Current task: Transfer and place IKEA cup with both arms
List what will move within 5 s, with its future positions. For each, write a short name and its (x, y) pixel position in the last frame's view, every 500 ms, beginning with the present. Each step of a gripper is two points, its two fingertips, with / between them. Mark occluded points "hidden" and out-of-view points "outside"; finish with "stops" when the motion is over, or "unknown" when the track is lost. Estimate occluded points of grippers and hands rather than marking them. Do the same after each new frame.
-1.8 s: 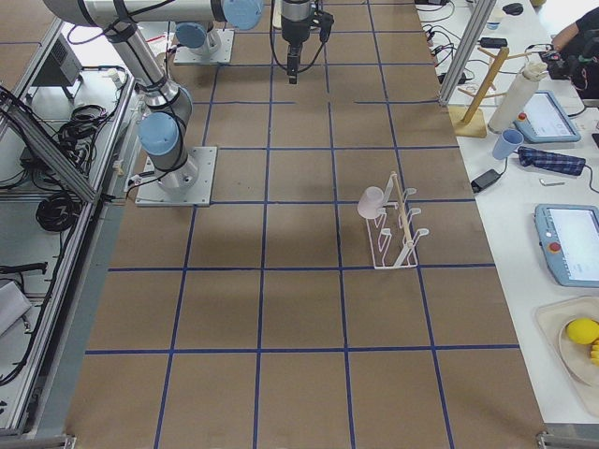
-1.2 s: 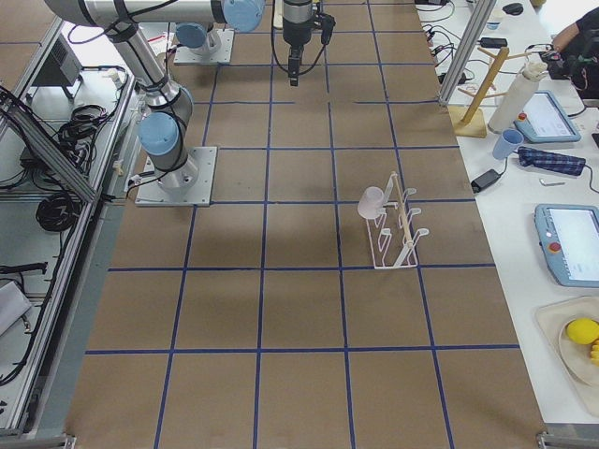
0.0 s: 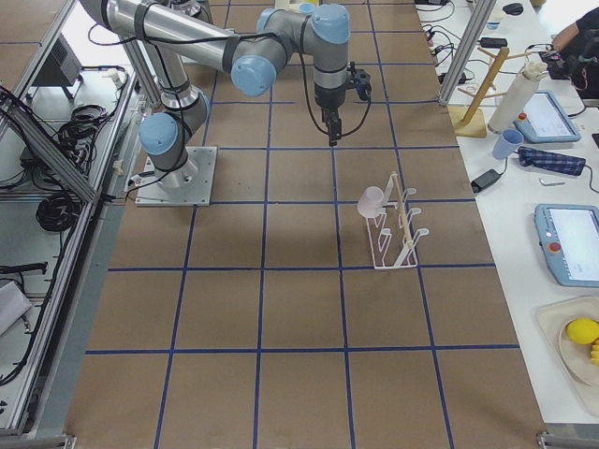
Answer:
pale pink cup: (371, 202) (371, 202) (371, 202) (371, 202) (371, 202) (371, 202) (372, 201) (373, 201) (373, 199) (369, 190) (360, 171)
robot's right gripper: (327, 124)/(334, 146) (343, 158)/(355, 181) (358, 178)/(372, 200) (363, 185)/(377, 206) (362, 185)/(376, 206) (361, 188)/(375, 209) (363, 189)/(375, 208) (364, 192)/(374, 206) (364, 191)/(374, 205) (362, 183)/(372, 198) (356, 171)/(366, 185)

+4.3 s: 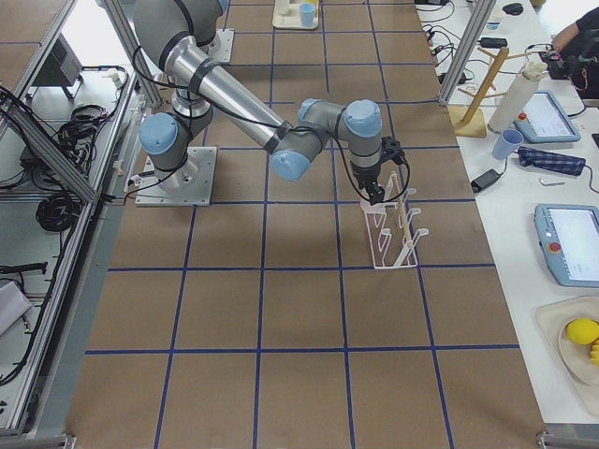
pale pink cup: (373, 198) (364, 180) (356, 161) hidden hidden hidden hidden hidden (324, 6) stops
robot's left gripper: outside outside outside outside outside outside outside (318, 7)/outside (321, 11)/outside stops
robot's right gripper: (364, 189)/(374, 203) (359, 177)/(369, 191) (348, 154)/(358, 168) (339, 102)/(349, 116) (337, 49)/(342, 67) (333, 8)/(334, 29) outside/(326, 16) outside/(325, 12) outside/(324, 11) stops

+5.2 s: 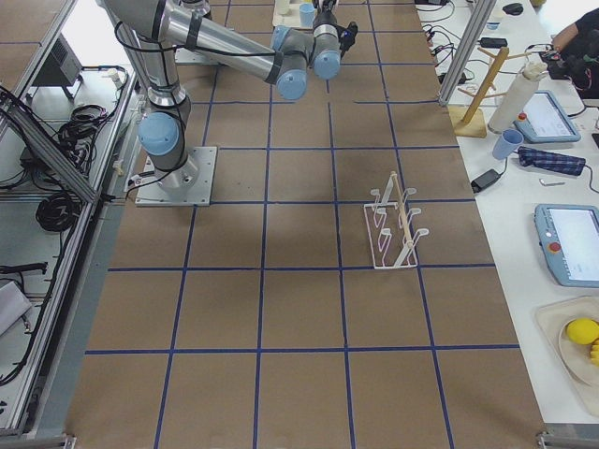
robot's left gripper: (324, 9)/outside (325, 9)/outside (327, 3)/(327, 2) (326, 1)/(327, 0) (318, 6)/(319, 5) (301, 10)/(301, 10) outside outside outside (288, 3)/(288, 3) (289, 4)/(289, 5)
robot's right gripper: outside/(321, 9) outside/(321, 9) outside/(321, 9) outside/(321, 11) outside/(333, 22) (346, 30)/(331, 56) (323, 53)/(309, 77) (310, 65)/(300, 84) (306, 70)/(301, 88) stops

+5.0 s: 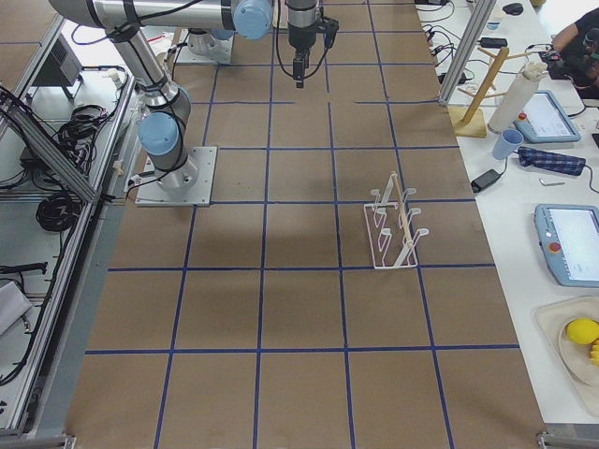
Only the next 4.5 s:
robot's left gripper: (289, 4)/(289, 5) (288, 5)/(288, 6) (287, 7)/(286, 7) (286, 5)/(285, 8) outside outside outside outside outside outside

